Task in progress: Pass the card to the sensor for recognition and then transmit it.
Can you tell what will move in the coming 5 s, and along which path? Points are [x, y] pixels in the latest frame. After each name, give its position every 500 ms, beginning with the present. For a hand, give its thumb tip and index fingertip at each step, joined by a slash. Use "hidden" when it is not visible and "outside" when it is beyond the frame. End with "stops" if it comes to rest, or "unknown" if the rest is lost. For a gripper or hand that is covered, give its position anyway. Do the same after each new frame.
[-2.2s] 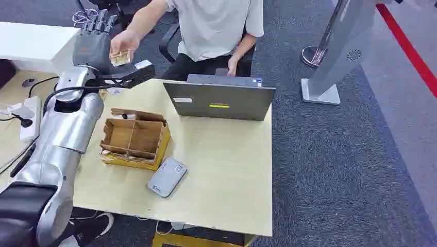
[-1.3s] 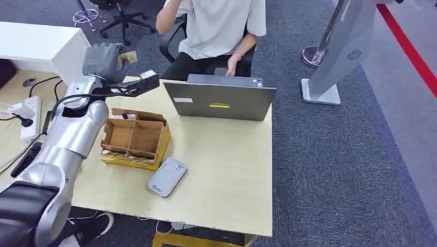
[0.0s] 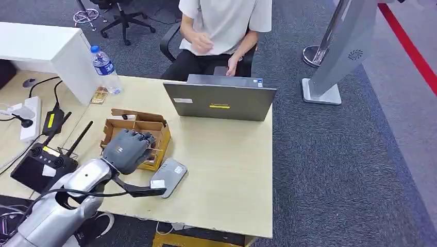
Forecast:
yellow patterned card: hidden hidden [179, 170] hidden hidden hidden hidden [166, 95] stops
robot hand: [150, 152]/[154, 141] [166, 166]/[170, 158] [180, 173]/[184, 166] [163, 137]/[160, 116] [147, 101]/[136, 65] [131, 65]/[112, 15] [120, 119]/[117, 75] [109, 173]/[122, 135] [113, 180]/[127, 143] [121, 175]/[132, 138] [129, 170]/[138, 133]
human hand on the left: [211, 43]/[208, 48] [206, 74]/[204, 82] [207, 74]/[206, 83] [179, 68]/[182, 79] [151, 63]/[158, 75] [124, 57]/[134, 70] [143, 73]/[146, 85] [161, 90]/[157, 99] [165, 93]/[160, 101] stops

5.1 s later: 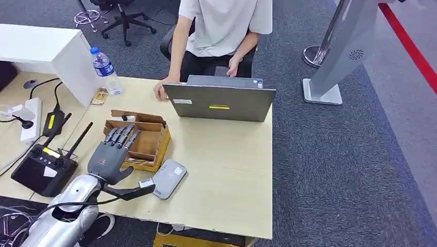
yellow patterned card: [127, 159] [127, 159] [132, 159] [136, 158] [128, 104] [132, 82] [139, 73] [144, 71] [147, 75] [150, 79] [145, 98]
robot hand: [131, 169]/[139, 132] [132, 164]/[138, 142] [130, 162]/[133, 152] [129, 163]/[133, 157] [118, 111]/[121, 105] [115, 88]/[110, 66] [115, 75]/[101, 33] outside outside outside outside
human hand on the left: [165, 93]/[160, 100] [165, 93]/[160, 101] [165, 94]/[160, 102] [160, 88]/[156, 100] [141, 77]/[147, 97] [134, 67]/[140, 89] [130, 58]/[134, 80] [134, 58]/[135, 78] [141, 65]/[139, 82] [149, 72]/[144, 85] [146, 92]/[135, 102]

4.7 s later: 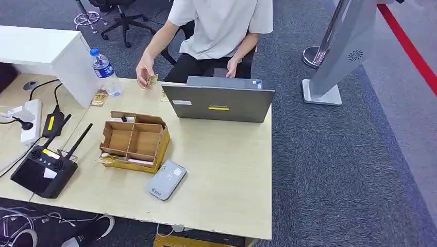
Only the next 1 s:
yellow patterned card: [151, 81] [141, 109] [138, 151]
human hand on the left: [152, 74]/[146, 86] [142, 104]/[128, 112] [145, 147]/[131, 159]

